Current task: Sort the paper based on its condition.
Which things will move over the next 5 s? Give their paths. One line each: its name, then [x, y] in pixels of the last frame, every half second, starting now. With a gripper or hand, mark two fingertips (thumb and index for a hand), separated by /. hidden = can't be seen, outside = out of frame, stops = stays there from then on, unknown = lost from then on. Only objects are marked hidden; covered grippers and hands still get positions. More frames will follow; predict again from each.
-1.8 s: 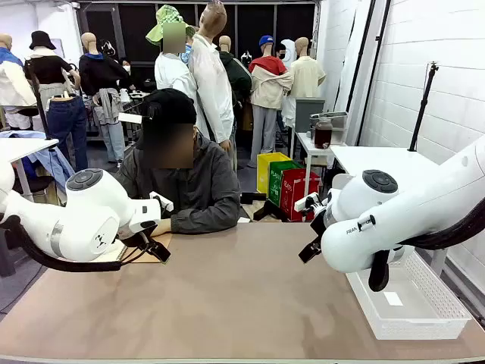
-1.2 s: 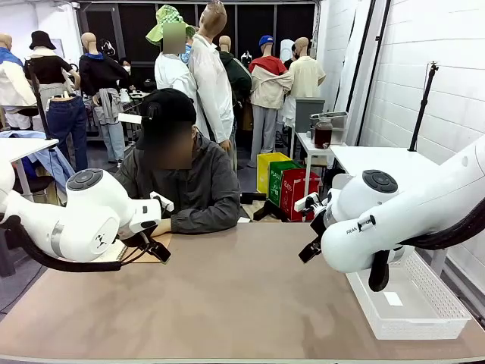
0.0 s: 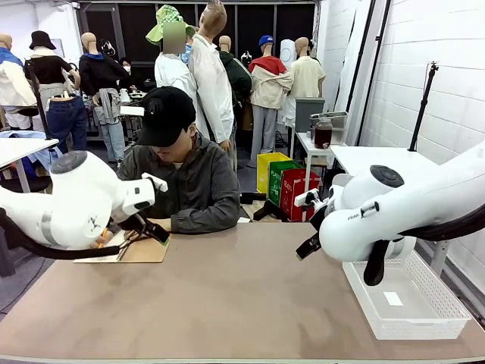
hand on the left: [109, 237]/[103, 242] [110, 240]/[106, 246] [111, 243]/[108, 249] [111, 246]/[111, 253] [112, 245]/[111, 252] [112, 245]/[111, 252] [113, 245]/[111, 252] [111, 244]/[110, 252] stops
hand on the right: [137, 224]/[124, 237] [136, 225]/[121, 240] [134, 226]/[118, 244] [133, 226]/[115, 246] [133, 226]/[115, 247] [133, 226]/[115, 247] [133, 226]/[115, 248] [133, 226]/[113, 249] stops
robot's left gripper: [167, 244]/[145, 233] [160, 218]/[138, 206] [156, 204]/[134, 193] [153, 195]/[130, 184] [151, 189]/[127, 178] stops
robot's right gripper: [320, 245]/[299, 258] [334, 226]/[313, 237] [332, 200]/[312, 211] [329, 188]/[308, 200] [329, 184]/[308, 195] stops

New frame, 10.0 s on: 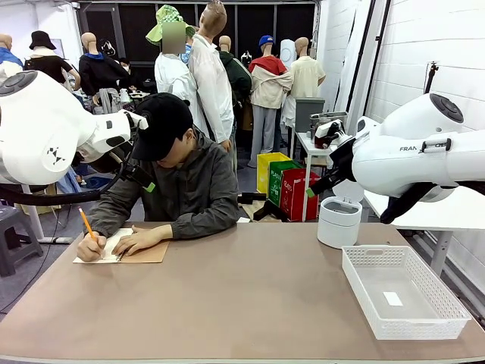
orange pencil: [92, 234] [86, 233] [84, 234] stops
hand on the left: [102, 245]/[101, 253] [99, 244]/[96, 252] [97, 245]/[96, 252] [98, 246]/[97, 253] [97, 246]/[97, 253] [97, 245]/[96, 253] [97, 245]/[96, 253] [95, 245]/[94, 253] stops

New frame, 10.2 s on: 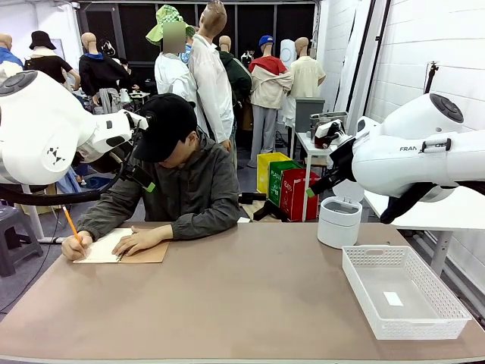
orange pencil: [75, 232] [77, 231] [69, 232] [70, 233] [72, 232] [70, 232] [70, 231] [69, 231] [95, 234] [124, 238] [161, 248]
hand on the left: [85, 243]/[83, 250] [86, 243]/[84, 250] [80, 245]/[78, 251] [81, 246]/[80, 253] [82, 246]/[80, 253] [81, 245]/[79, 252] [80, 244]/[77, 251] [77, 243]/[74, 249] [88, 236]/[83, 240] [108, 235]/[106, 241] [116, 246]/[110, 253]
hand on the right: [133, 227]/[112, 253] [133, 227]/[112, 253] [132, 227]/[111, 253] [132, 227]/[111, 253] [132, 227]/[111, 253] [132, 227]/[111, 253] [132, 227]/[111, 253] [132, 227]/[111, 253] [127, 224]/[121, 239] [132, 232]/[129, 240] [159, 242]/[159, 250]

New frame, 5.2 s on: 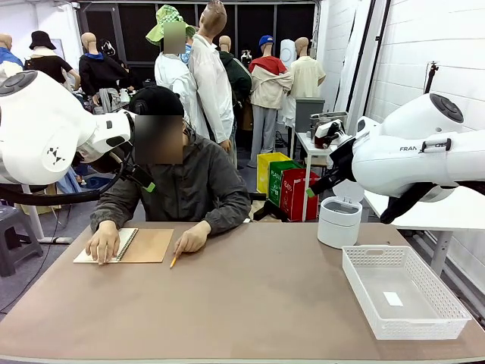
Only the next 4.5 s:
white sheet of notebook paper: [105, 246] [106, 244] [107, 243] [113, 235] [125, 223] [142, 208] [151, 202] [151, 203] [149, 203] [144, 204]
hand on the left: [115, 254]/[108, 261] [115, 252]/[109, 260] [114, 250]/[110, 259] [127, 240]/[121, 249] [149, 221]/[143, 229] [165, 195]/[162, 203] [161, 183]/[163, 189] [154, 188]/[158, 193] [152, 189]/[156, 194] [149, 190]/[152, 196]
hand on the right: [176, 247]/[177, 256] [157, 245]/[154, 256] [137, 242]/[131, 256] [134, 242]/[126, 254] [135, 241]/[126, 252] [134, 240]/[127, 252] [134, 240]/[127, 252] [134, 240]/[127, 252] [145, 230]/[135, 240] [166, 208]/[152, 215]

